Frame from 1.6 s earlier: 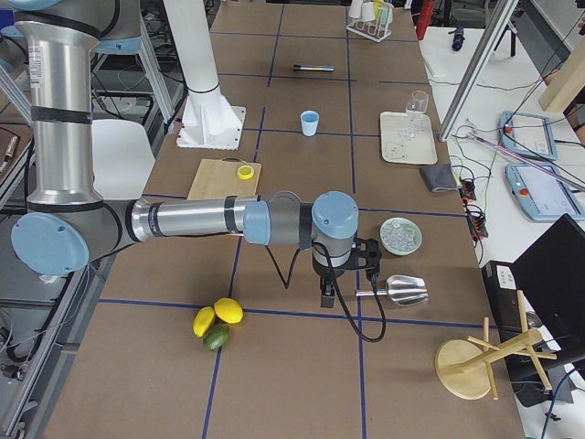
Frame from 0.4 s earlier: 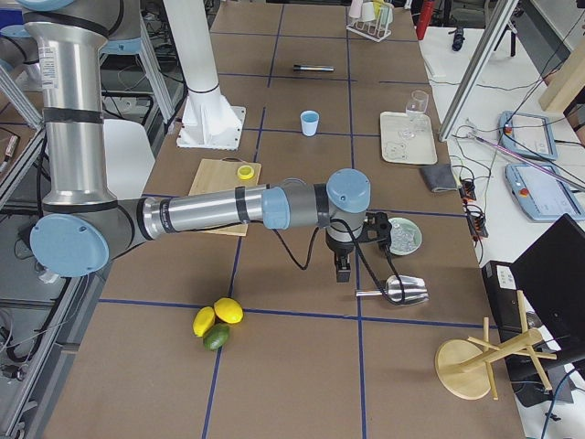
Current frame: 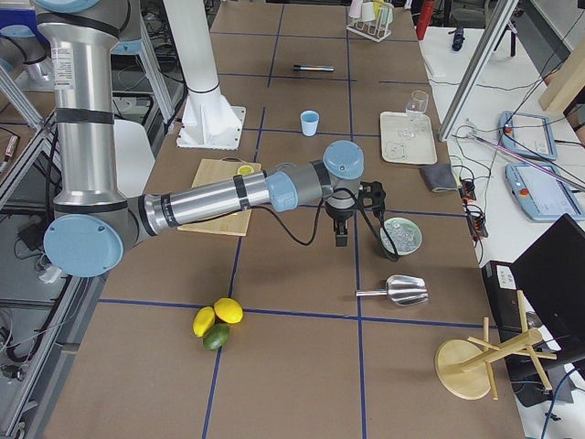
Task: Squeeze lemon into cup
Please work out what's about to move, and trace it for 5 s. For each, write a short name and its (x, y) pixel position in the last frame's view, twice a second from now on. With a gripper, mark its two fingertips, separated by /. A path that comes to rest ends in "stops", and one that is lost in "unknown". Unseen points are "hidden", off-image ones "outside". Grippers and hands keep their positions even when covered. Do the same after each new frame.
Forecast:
robot's left gripper: outside outside outside/(338, 1) (344, 2)/(340, 9) (344, 18)/(340, 24) (343, 23)/(339, 29) stops
robot's right gripper: (337, 214)/(339, 242) (323, 172)/(321, 195) (294, 152)/(289, 172) (271, 148)/(265, 167) (259, 154)/(254, 171) (251, 161)/(247, 178) (249, 162)/(245, 179) (249, 163)/(245, 179) (249, 166)/(246, 177) (249, 166)/(247, 174) (251, 162)/(249, 170)

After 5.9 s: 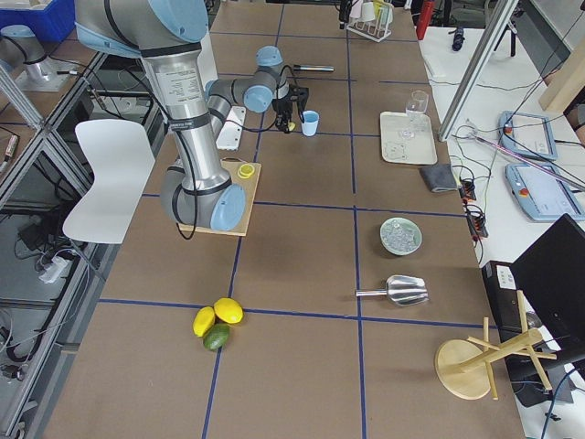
yellow lemon slice: (289, 126) (302, 117) (315, 107) (315, 109) (313, 114) (310, 119) hidden hidden hidden hidden hidden
robot's left gripper: (345, 22)/(341, 29) (345, 22)/(341, 29) (345, 22)/(341, 29) (345, 22)/(341, 29) (345, 22)/(341, 29) (345, 22)/(341, 29) (345, 24)/(341, 31) (337, 40)/(335, 48) (327, 51)/(327, 60) (321, 58)/(321, 68) (319, 62)/(318, 72)
robot's right gripper: (289, 128)/(286, 135) (305, 111)/(303, 117) (315, 108)/(314, 113) (316, 109)/(314, 116) (317, 105)/(313, 117) (316, 102)/(312, 117) (319, 104)/(315, 119) (332, 119)/(330, 135) (351, 140)/(352, 158) (360, 162)/(365, 182) (362, 165)/(367, 185)

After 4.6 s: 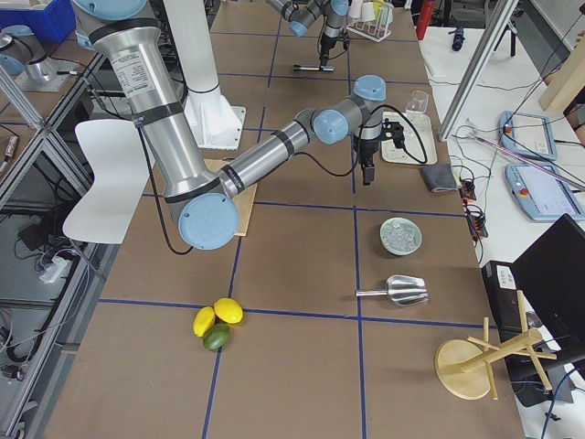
steel muddler with black tip: (314, 68) (314, 68) (314, 68) (314, 68) (321, 63) (331, 58) (343, 53) (350, 55) (350, 55) (345, 53) (339, 52)
robot's left gripper: (320, 59)/(320, 70) (319, 62)/(318, 72) (319, 65)/(318, 73) (319, 68)/(318, 71) (320, 65)/(320, 68) (335, 56)/(334, 60) (349, 51)/(349, 54) (356, 53)/(355, 57) (362, 49)/(360, 52) (368, 33)/(366, 36) (351, 41)/(349, 43)
robot's right gripper: (361, 164)/(366, 184) (362, 165)/(367, 185) (362, 164)/(367, 184) (362, 164)/(367, 184) (362, 166)/(367, 186) (363, 175)/(367, 196) (352, 216)/(358, 241) (338, 250)/(343, 281) (337, 265)/(341, 297) (336, 273)/(339, 305) (334, 278)/(336, 311)

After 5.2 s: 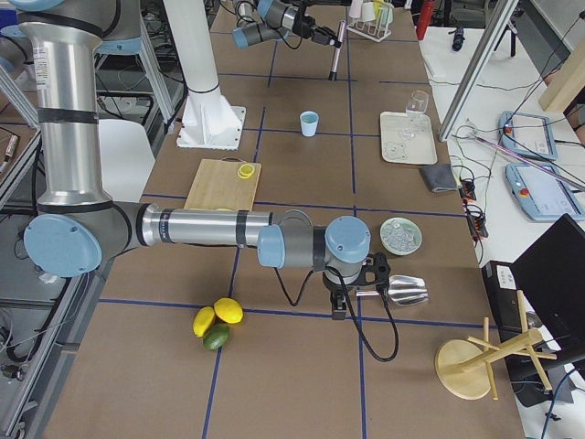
steel muddler with black tip: (337, 51) (330, 65) (323, 79) (319, 87) (317, 92) (315, 98) (314, 103) (313, 100) (312, 93) (315, 83) (325, 68)
robot's left gripper: (344, 44)/(342, 46) (328, 60)/(326, 63) (326, 74)/(323, 77) (326, 81)/(323, 85) (323, 86)/(321, 89) (319, 91)/(317, 95) (319, 96)/(316, 100) (319, 97)/(316, 101) (318, 92)/(315, 96) (317, 75)/(314, 79) (331, 57)/(327, 62)

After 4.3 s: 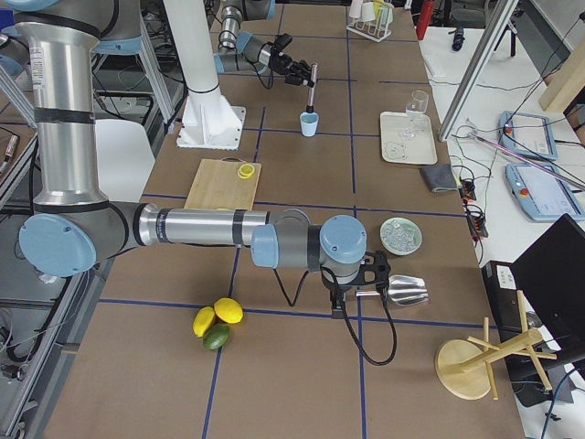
steel muddler with black tip: (312, 89) (322, 73) (326, 61) (315, 56) (312, 53) (315, 52) stops
robot's left gripper: (317, 82)/(314, 86) (325, 61)/(321, 65) (332, 55)/(327, 59) (319, 52)/(314, 55) (315, 48)/(310, 50) (318, 51)/(314, 53) (324, 50)/(321, 53) (326, 46)/(325, 50) (322, 47)/(322, 51) (321, 51)/(321, 55) (322, 53)/(322, 57)
robot's right gripper: (336, 275)/(337, 309) (337, 273)/(338, 307) (338, 270)/(340, 304) (338, 270)/(340, 304) (336, 272)/(338, 306) (336, 272)/(337, 306) (337, 272)/(338, 306) (339, 270)/(341, 304) (339, 270)/(341, 303) (340, 264)/(342, 297) (340, 262)/(343, 295)

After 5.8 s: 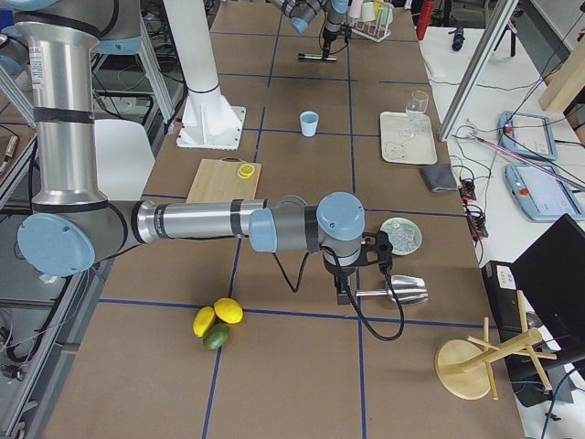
robot's left gripper: (324, 47)/(322, 59) (336, 34)/(334, 45) (349, 0)/(344, 11) outside outside stops
robot's right gripper: (340, 263)/(343, 296) (339, 264)/(342, 297) (337, 266)/(339, 299) (334, 268)/(336, 302) (333, 269)/(335, 303) (325, 277)/(325, 311) (321, 281)/(320, 315) stops

